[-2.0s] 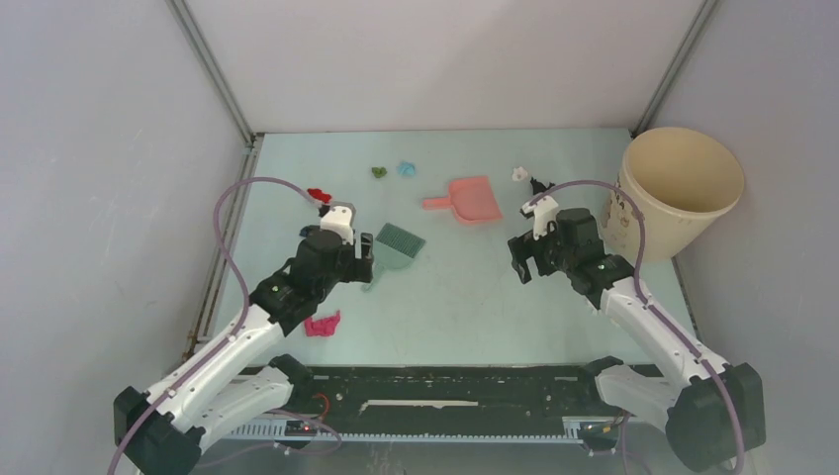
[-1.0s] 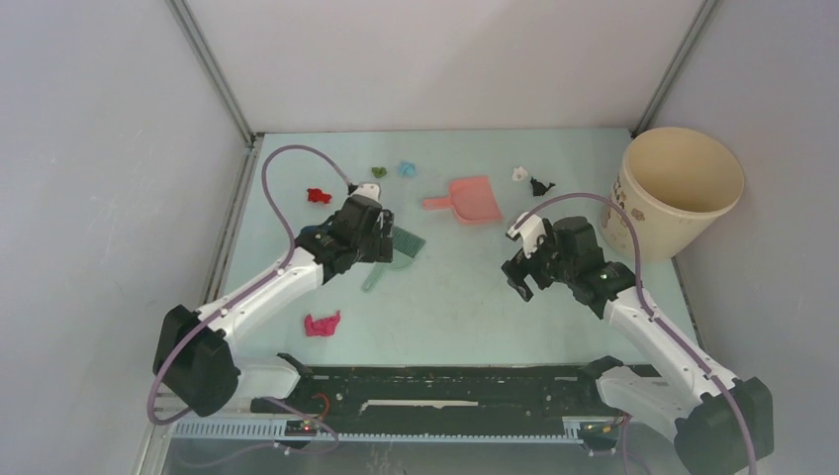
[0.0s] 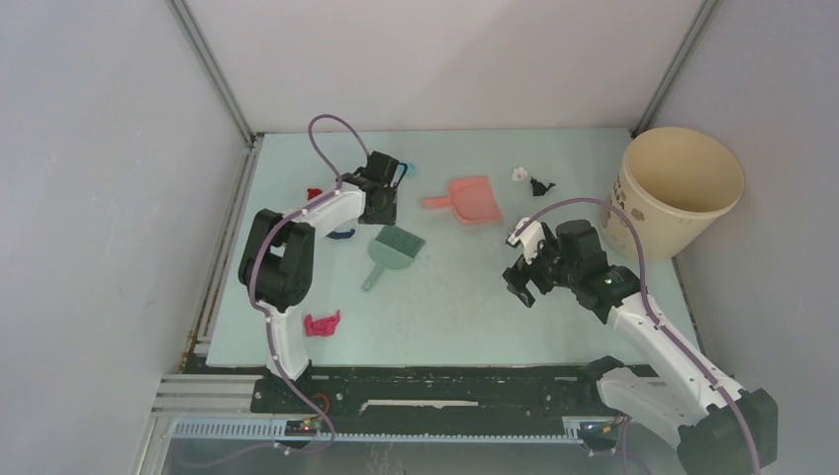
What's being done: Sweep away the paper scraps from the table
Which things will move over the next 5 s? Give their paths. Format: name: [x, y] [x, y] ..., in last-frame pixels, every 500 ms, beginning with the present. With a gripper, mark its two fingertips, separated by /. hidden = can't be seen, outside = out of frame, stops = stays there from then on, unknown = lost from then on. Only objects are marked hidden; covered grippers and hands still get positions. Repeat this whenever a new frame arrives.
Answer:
green hand brush: [393, 253] [393, 253] [402, 260] [419, 268] [438, 267] [457, 270] [467, 275] [473, 270] [482, 261] [482, 259] [476, 280]
robot's left gripper: [373, 222]/[388, 223] [384, 231]/[387, 231] [391, 231]/[391, 231] [403, 263]/[403, 263] [422, 252]/[422, 252] [441, 249]/[441, 249] [446, 250]/[446, 250] [452, 243]/[457, 228] [432, 254]/[446, 252] [462, 255]/[463, 255] [462, 273]/[462, 273]
robot's right gripper: [508, 287]/[530, 257] [508, 289]/[530, 259] [508, 291]/[528, 260] [499, 298]/[518, 267] [464, 296]/[478, 260] [454, 297]/[467, 263] [459, 274]/[462, 269] [483, 265]/[483, 265] [498, 259]/[498, 259] [498, 259]/[498, 259] [500, 269]/[508, 249]

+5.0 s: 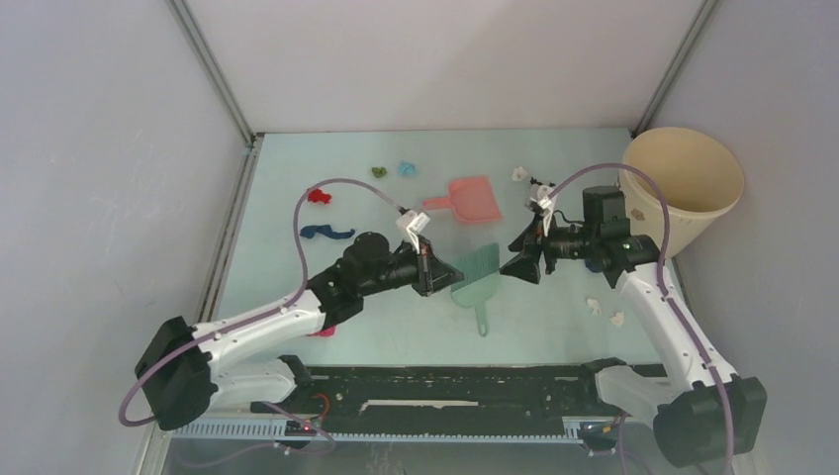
green hand brush: [476, 282] [442, 320] [442, 311] [460, 275] [463, 273] [460, 288] [456, 307] [458, 313] [463, 311] [470, 303] [470, 307]
robot's left gripper: [462, 274]/[462, 274] [436, 310]/[436, 310] [435, 298]/[435, 298] [410, 262]/[431, 286] [439, 270]/[447, 279] [444, 286]/[444, 286] [442, 307]/[442, 307] [451, 304]/[451, 304] [433, 287]/[445, 311] [431, 297]/[437, 307] [436, 307]/[436, 307]
robot's right gripper: [499, 270]/[507, 249] [479, 315]/[475, 285] [457, 314]/[457, 313] [474, 287]/[474, 287] [476, 286]/[476, 286] [478, 296]/[476, 277] [469, 314]/[465, 290] [466, 307]/[465, 304] [473, 297]/[473, 297] [478, 293]/[478, 293] [480, 297]/[477, 286]

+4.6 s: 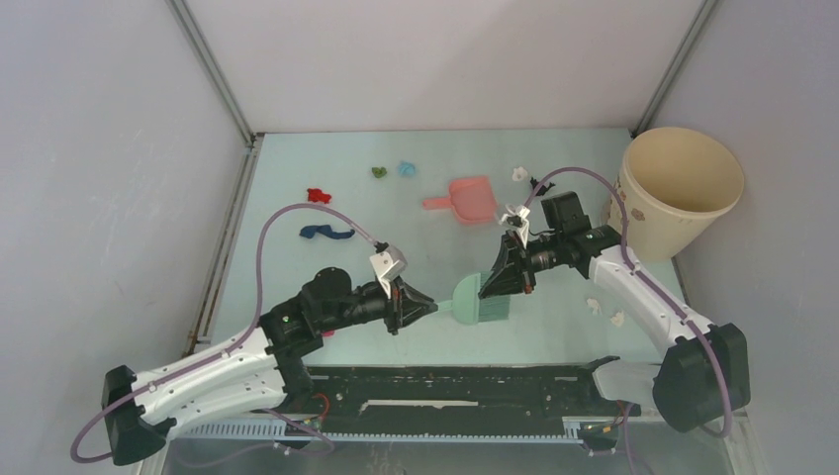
green hand brush: [472, 300] [470, 310] [468, 319] [465, 328] [470, 323] [472, 321] [472, 321] [466, 318] [425, 283] [348, 225] [315, 220]
robot's left gripper: [436, 303]/[436, 304] [433, 308]/[433, 308] [429, 324]/[429, 324] [424, 305]/[437, 331] [431, 304]/[441, 324] [424, 293]/[439, 318] [434, 309]/[439, 319] [437, 314]/[437, 314] [411, 281]/[411, 281] [325, 240]/[325, 240] [308, 239]/[308, 239]
robot's right gripper: [478, 292]/[478, 292] [482, 302]/[477, 284] [473, 319]/[468, 300] [468, 314]/[468, 314] [473, 308]/[473, 308] [474, 307]/[474, 307] [474, 306]/[474, 306] [474, 305]/[474, 305] [482, 270]/[485, 254] [472, 213]/[485, 202] [436, 195]/[452, 186]

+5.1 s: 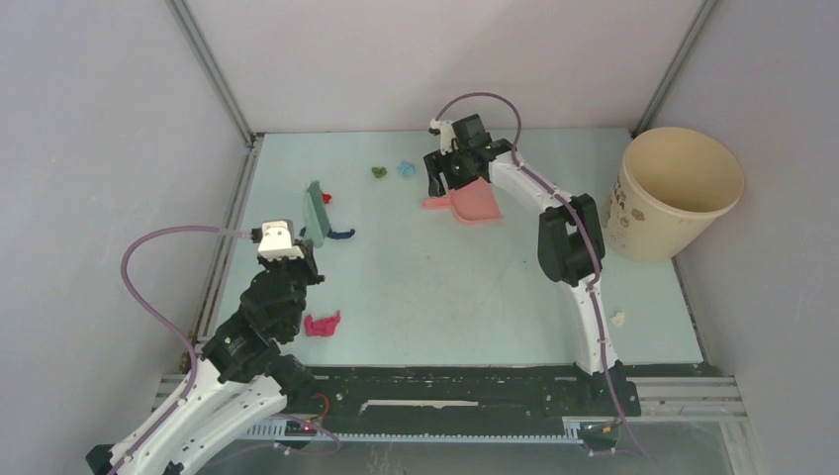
green hand brush: [315, 220] [316, 220] [316, 220] [318, 223] [325, 224] [328, 224] [330, 224] stops
pink dustpan: [469, 201] [469, 201] [469, 202] [462, 206] [472, 222] [481, 227] stops
robot's left gripper: [308, 239]/[308, 239] [311, 240]/[311, 240] [311, 240]/[311, 240] [313, 242]/[313, 242] [319, 242]/[319, 242] [321, 242]/[321, 242] [322, 242]/[322, 242] stops
robot's right gripper: [433, 193]/[454, 183] [435, 184]/[464, 173] [435, 197]/[464, 186] [446, 228]/[474, 213] [472, 253]/[498, 233] [490, 247]/[516, 226] [503, 248]/[529, 231] [498, 259]/[518, 244] [499, 253]/[513, 244] [502, 253]/[515, 245] [506, 252]/[514, 248]

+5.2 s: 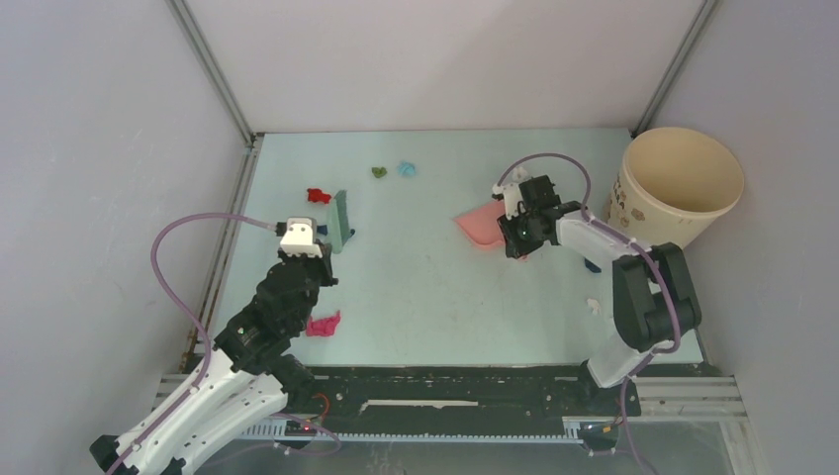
green hand brush: [336, 226] [340, 230] hidden hidden [363, 297] [390, 264] [373, 292] [357, 318] [386, 257] [447, 234] [533, 261]
pink dustpan: [486, 227] [495, 233] [498, 244] [502, 239] [516, 228] [529, 220] [531, 221] [529, 223] [533, 218] [561, 192] [592, 166]
magenta paper scrap: [321, 324] [321, 324] [321, 324] [333, 325] [364, 329] [375, 328] [376, 328] [381, 311] [390, 275] stops
robot's left gripper: [328, 244]/[328, 244] [335, 239]/[335, 239] [305, 257]/[305, 257] [312, 274]/[312, 274] [349, 288]/[349, 288] [391, 258]/[391, 258] [353, 296]/[353, 296] [338, 320]/[338, 320] [383, 239]/[383, 239] [421, 213]/[421, 213] [517, 256]/[517, 256]
robot's right gripper: [509, 253]/[517, 249] [521, 264]/[529, 258] [525, 278]/[532, 271] [524, 277]/[531, 270] [540, 266]/[548, 260] [554, 259]/[563, 253] [555, 263]/[564, 257] [554, 265]/[563, 258] [558, 263]/[567, 256] [576, 243]/[587, 238] [598, 214]/[611, 212]

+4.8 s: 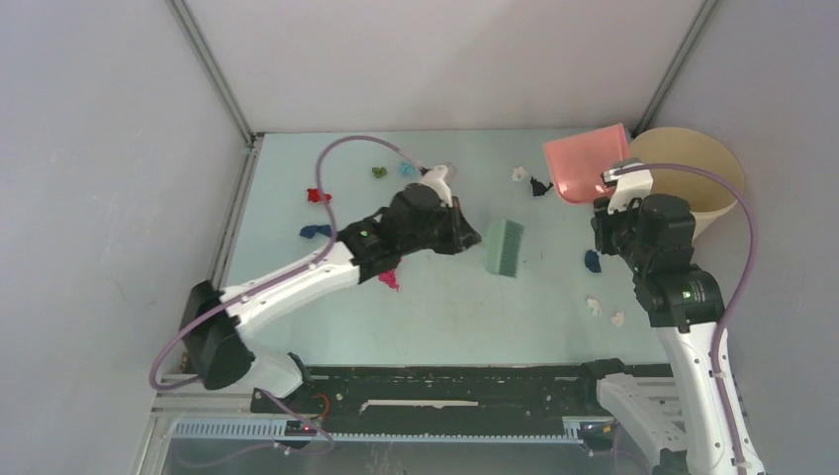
green hand brush: [498, 247] [588, 281] [615, 290] [551, 279] [515, 244] [492, 195] [511, 227] [531, 261] [568, 237] [588, 247] [552, 253]
pink dustpan: [589, 168] [597, 165] [598, 189] [591, 249] [579, 303] [564, 322] [557, 318] [554, 311] [562, 312] [573, 317] [574, 318]
white paper scrap: [593, 306] hidden [593, 306] hidden hidden [519, 264] [526, 268] [543, 284] [555, 291] [543, 295] [540, 295]
white paper scrap: [617, 319] [617, 319] [617, 319] hidden hidden [519, 274] [521, 277] [528, 295] stops
small dark blue paper scrap: [593, 261] [593, 261] hidden [593, 261] [593, 261] [593, 261] [593, 261] [593, 261] [593, 261] hidden [568, 264]
robot's left gripper: [479, 238]/[479, 238] [569, 265]/[569, 265] [601, 294]/[601, 294] [519, 257]/[519, 257] [502, 238]/[502, 238] [487, 181]/[487, 181] [502, 223]/[502, 223] [527, 247]/[527, 247] [548, 224]/[548, 224] [566, 230]/[566, 230] [515, 224]/[515, 224]
robot's right gripper: [596, 220]/[608, 216] [602, 218]/[616, 216] [606, 238]/[619, 234] [615, 291]/[626, 285] [616, 341]/[625, 333] [598, 347]/[604, 338] [591, 345]/[598, 337] [586, 337]/[594, 330] [596, 338]/[604, 331] [607, 345]/[615, 338] [607, 346]/[615, 339]

